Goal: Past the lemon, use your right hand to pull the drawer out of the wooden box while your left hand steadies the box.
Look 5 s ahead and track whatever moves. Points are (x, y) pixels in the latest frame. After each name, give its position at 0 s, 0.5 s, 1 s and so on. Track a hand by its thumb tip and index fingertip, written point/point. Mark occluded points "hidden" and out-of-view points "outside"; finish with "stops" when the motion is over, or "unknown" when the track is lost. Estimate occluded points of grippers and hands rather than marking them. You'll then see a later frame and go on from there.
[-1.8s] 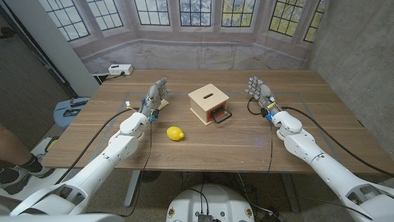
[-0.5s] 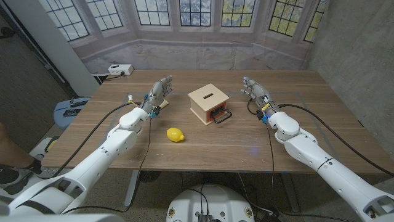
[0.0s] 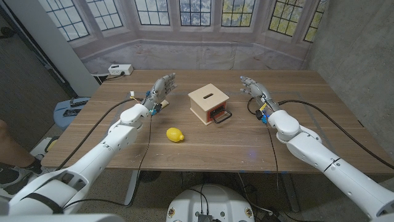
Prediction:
left robot hand: (164, 79)/(174, 73) (167, 78)/(177, 72) (170, 77)/(181, 72) (173, 76)/(185, 71) (175, 75)/(188, 70) (177, 75)/(189, 69) (179, 74)/(191, 69) (181, 74)/(193, 68) (182, 74)/(195, 69) stops
right robot hand: (247, 82)/(241, 77) (244, 83)/(238, 78) (241, 85)/(235, 81) (237, 88)/(233, 85) (234, 93)/(230, 91) (231, 98)/(229, 95) (228, 103)/(229, 98) (224, 108)/(226, 102) (220, 113)/(223, 106) (218, 117)/(221, 109) (216, 120)/(220, 112)

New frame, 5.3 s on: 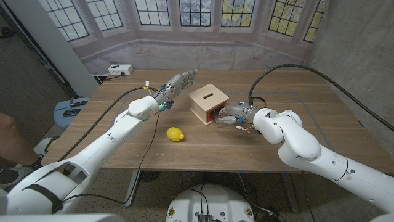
left robot hand: (185, 76)/(197, 70) (185, 76)/(198, 71) (186, 77)/(199, 72) (187, 77)/(199, 72) (189, 76)/(201, 71) (195, 78)/(206, 73) (201, 79)/(211, 75) (203, 81)/(213, 77) (204, 83)/(214, 80) (204, 85)/(214, 84) (204, 86)/(213, 86)

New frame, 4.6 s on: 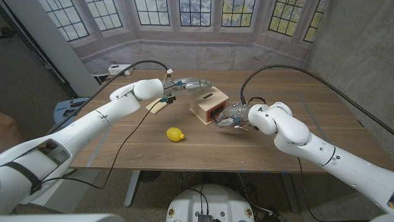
wooden drawer with red front: (210, 108) (210, 108) (210, 108) (210, 108) (211, 108) (212, 109) (213, 109) (213, 109) (215, 109) (217, 110) (219, 111)
right robot hand: (217, 125)/(217, 120) (217, 124)/(217, 119) (217, 124)/(217, 119) (218, 125)/(217, 119) (220, 126)/(218, 120) (222, 127)/(221, 120) (223, 128)/(221, 121) (223, 129)/(222, 122) (225, 130)/(224, 123) (227, 132)/(226, 125) (230, 133)/(229, 126)

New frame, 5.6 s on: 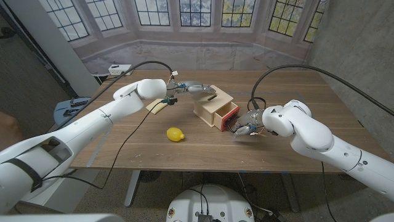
wooden drawer with red front: (222, 113) (225, 115) (229, 117) (232, 119) (234, 120) (234, 120) (236, 121) stops
right robot hand: (234, 135)/(233, 128) (237, 137)/(236, 129) (242, 139)/(240, 131) (245, 141)/(243, 133) (247, 142)/(246, 134) (248, 142)/(247, 134) (250, 144)/(248, 135) (251, 145)/(250, 136) (253, 145)/(250, 136) (253, 143)/(250, 135) (252, 141)/(249, 133)

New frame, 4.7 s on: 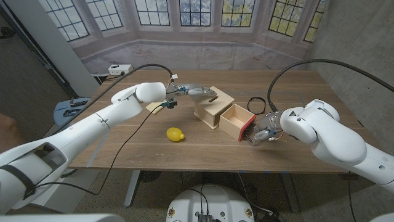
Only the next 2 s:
wooden box with slot: (214, 107) (211, 108) (209, 108) (206, 107) (204, 107)
left robot hand: (207, 92)/(217, 94) (205, 93)/(214, 95) (202, 93)/(211, 94) (199, 91)/(208, 92) (197, 89)/(206, 88)
right robot hand: (253, 142)/(249, 134) (251, 139)/(248, 132) (249, 136)/(248, 131) (248, 134)/(248, 127) (247, 130)/(249, 123)

